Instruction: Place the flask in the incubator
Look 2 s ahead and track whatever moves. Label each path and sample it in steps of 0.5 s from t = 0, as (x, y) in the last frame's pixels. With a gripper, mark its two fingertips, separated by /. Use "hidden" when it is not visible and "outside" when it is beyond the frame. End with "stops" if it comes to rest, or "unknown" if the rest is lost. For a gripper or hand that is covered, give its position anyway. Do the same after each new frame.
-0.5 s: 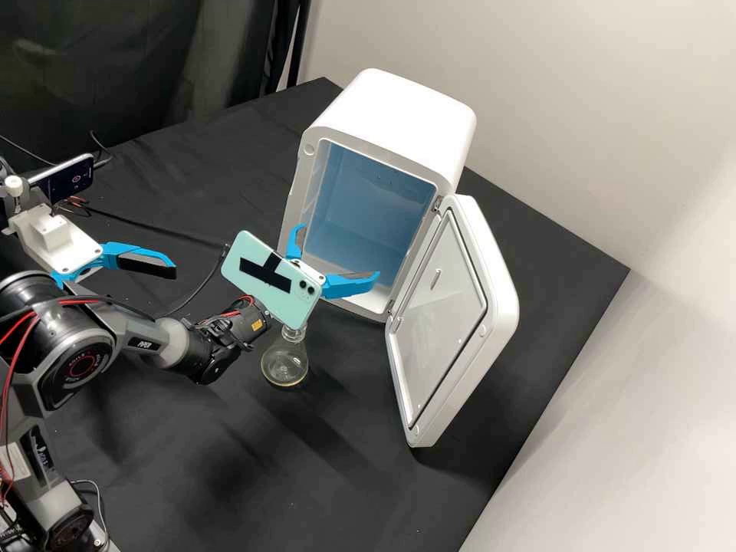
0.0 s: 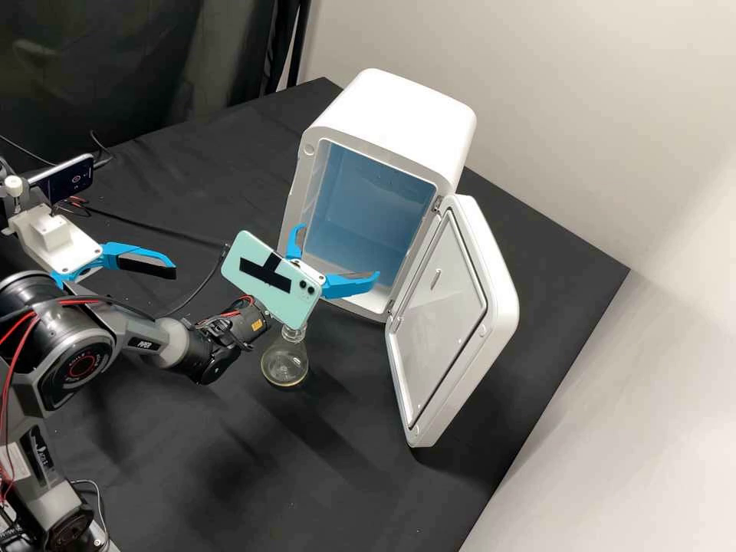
robot's left gripper: (68, 326)/(164, 265) (72, 332)/(162, 274) (116, 317)/(185, 261) (141, 313)/(197, 258) (145, 310)/(198, 255)

